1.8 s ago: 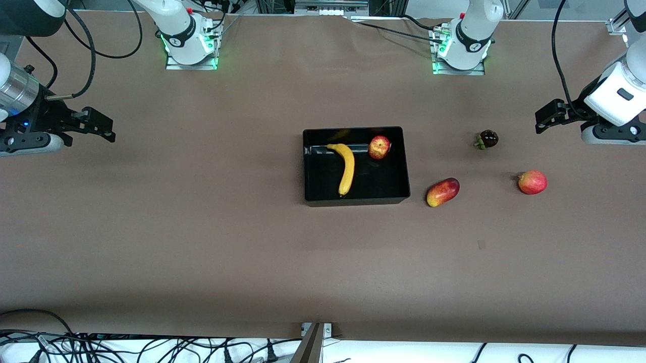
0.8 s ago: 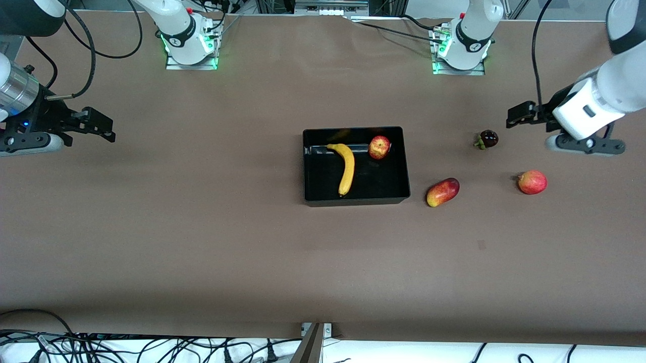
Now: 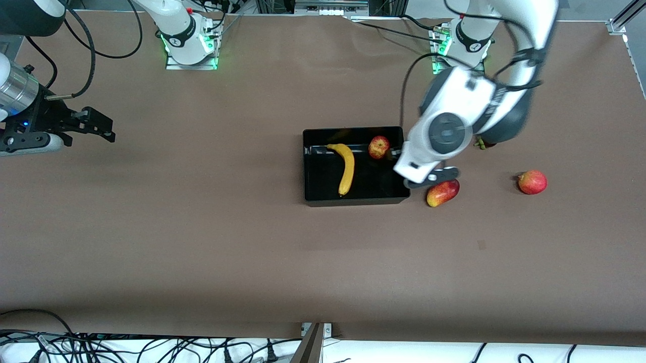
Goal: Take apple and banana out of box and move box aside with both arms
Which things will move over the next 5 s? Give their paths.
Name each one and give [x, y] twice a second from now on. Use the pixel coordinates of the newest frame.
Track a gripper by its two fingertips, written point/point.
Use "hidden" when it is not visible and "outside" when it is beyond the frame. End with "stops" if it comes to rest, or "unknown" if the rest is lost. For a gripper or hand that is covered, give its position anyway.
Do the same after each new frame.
small red-yellow apple: [380, 147] hidden [380, 147] [380, 148] hidden [469, 158] hidden [463, 152] hidden hidden hidden
robot's left gripper: [397, 154]/[427, 146] [371, 155]/[396, 146] [368, 152]/[391, 142] [369, 151]/[386, 144] [375, 151]/[393, 141] [447, 158]/[470, 153] [456, 155]/[476, 155] [449, 153]/[475, 153] [445, 153]/[476, 153] [366, 166]/[395, 166] [330, 166]/[356, 168]

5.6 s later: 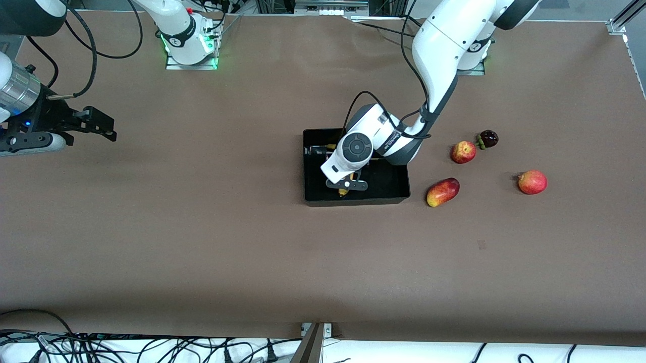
yellow banana: [345, 167] [343, 170] [362, 172] [416, 176] [493, 194] [500, 200] [495, 201] stops
robot's left gripper: [332, 163]/[357, 165] [339, 165]/[349, 166] [355, 173]/[366, 173] [407, 169]/[418, 169] [506, 196]/[517, 201] [496, 201]/[504, 207] [496, 190]/[518, 208] [539, 158]/[576, 173] [554, 141]/[596, 141] [538, 134]/[578, 134] [537, 137]/[577, 137]

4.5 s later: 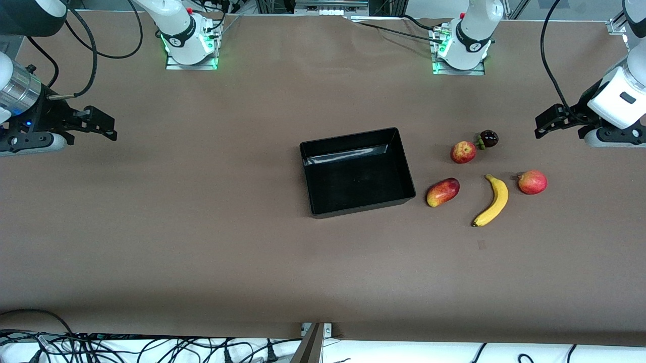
black plastic box: [356, 172] [356, 172] [356, 172] [356, 172] [356, 172] [356, 172] [356, 172] [356, 173] [326, 183] [243, 188] [181, 191]
robot's right gripper: [74, 140]/[113, 137] [74, 140]/[113, 137] [74, 140]/[113, 137] [98, 148]/[135, 142] [176, 149]/[210, 137] [267, 164]/[296, 156] [294, 172]/[317, 166] [303, 174]/[305, 173] [279, 180]/[281, 180] [179, 191]/[180, 190] [116, 186]/[118, 186]

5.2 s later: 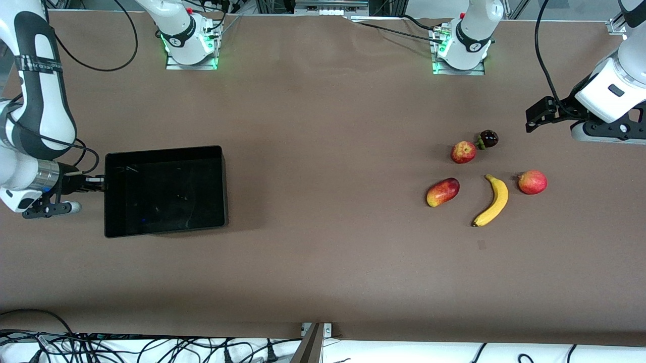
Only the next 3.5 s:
robot's right gripper: [109, 188]/[110, 187] [120, 185]/[121, 185] [114, 186]/[126, 184] [95, 193]/[125, 185] [92, 156]/[127, 148] [89, 122]/[128, 116] stops

